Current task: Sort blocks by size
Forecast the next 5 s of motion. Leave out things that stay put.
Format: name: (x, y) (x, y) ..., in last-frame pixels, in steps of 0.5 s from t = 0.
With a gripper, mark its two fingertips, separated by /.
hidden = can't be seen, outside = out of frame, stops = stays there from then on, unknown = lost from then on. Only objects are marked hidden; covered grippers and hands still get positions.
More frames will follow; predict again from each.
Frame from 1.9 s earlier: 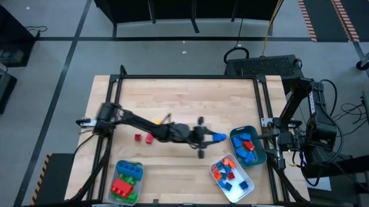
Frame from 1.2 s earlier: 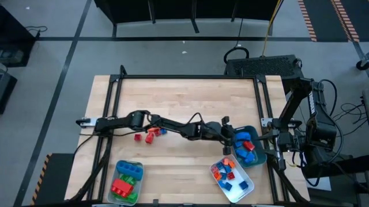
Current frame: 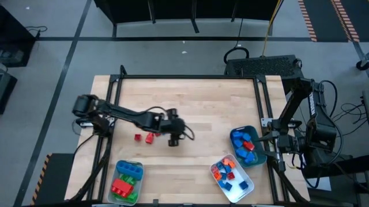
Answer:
small blue block: hidden hidden hidden hidden (201, 147) (222, 168) stops
robot's left gripper: (184, 122)/(184, 132) (166, 124)/(169, 133) (163, 127)/(165, 134) (173, 130)/(175, 134) (203, 143)/(203, 150) (227, 170)/(226, 177) (232, 163)/(230, 174) (203, 137)/(202, 148) (147, 115)/(155, 121) (139, 119)/(146, 123) (140, 123)/(148, 127)

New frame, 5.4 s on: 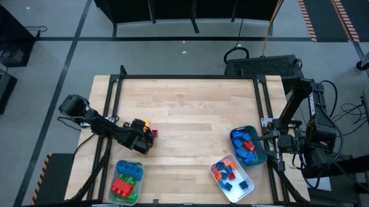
yellow block: (145, 124) (146, 123) (150, 122) (161, 121) (186, 121) (214, 128) (237, 140) (248, 152) (255, 158) stops
robot's left gripper: (142, 126)/(149, 129) (143, 124)/(150, 127) (147, 124)/(147, 124) (155, 123)/(155, 123) (185, 123)/(185, 123) (212, 128)/(212, 128) (234, 135)/(234, 135) (235, 135)/(236, 140) (190, 133)/(189, 139) (156, 129)/(156, 134) (157, 134)/(156, 139)

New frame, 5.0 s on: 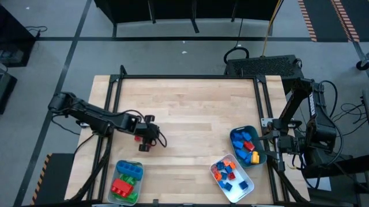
small red block: hidden hidden (155, 133) (153, 135) (154, 135) (156, 136) (162, 135) (190, 133) (204, 143) (218, 152) (229, 160)
robot's left gripper: (157, 134)/(156, 139) (160, 128)/(160, 134) (158, 128)/(158, 135) (153, 128)/(153, 137) (156, 127)/(156, 137) (156, 130)/(156, 139) (159, 131)/(159, 136) (195, 131)/(194, 137) (224, 154)/(222, 160) (230, 159)/(227, 170) (212, 147)/(209, 159)

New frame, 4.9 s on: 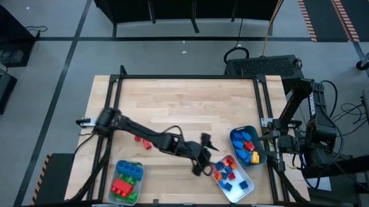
long red block: (146, 144) (146, 144) (146, 144) (146, 144) (147, 142) (147, 140) hidden hidden (189, 133) (216, 135) (241, 141)
robot's left gripper: (221, 153)/(218, 165) (167, 131)/(165, 142) (150, 138)/(149, 149) (149, 139)/(145, 148) (149, 140)/(144, 149) (152, 139)/(148, 148) (152, 138)/(148, 147) (149, 139)/(147, 144) (182, 131)/(181, 137) (217, 131)/(217, 137) (247, 140)/(247, 146)

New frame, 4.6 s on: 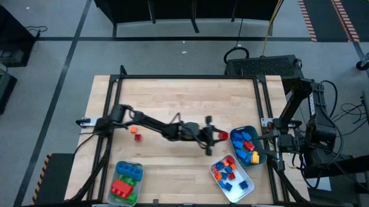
long red block: (223, 136) (245, 142) stops
robot's left gripper: (225, 133)/(225, 139) (249, 140)/(249, 146) (248, 130)/(248, 140) (227, 137)/(223, 147) (183, 137)/(180, 143) (144, 129)/(144, 135) (139, 132)/(139, 139) (138, 131)/(140, 142) (139, 132)/(139, 142) (143, 136)/(143, 141) (189, 133)/(189, 139)

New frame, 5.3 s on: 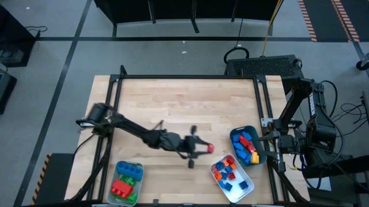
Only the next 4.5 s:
small red block: (210, 148) (225, 168) (226, 175) stops
small orange block: hidden (134, 129) (134, 129) hidden hidden hidden hidden hidden (150, 131) (181, 133)
robot's left gripper: (211, 144)/(210, 150) (228, 166)/(226, 172) (230, 158)/(228, 172) (199, 138)/(197, 148) (138, 120)/(144, 127) (127, 122)/(135, 126) (130, 127)/(138, 129) (130, 128)/(138, 131) (133, 129)/(138, 130) (180, 132)/(183, 136)

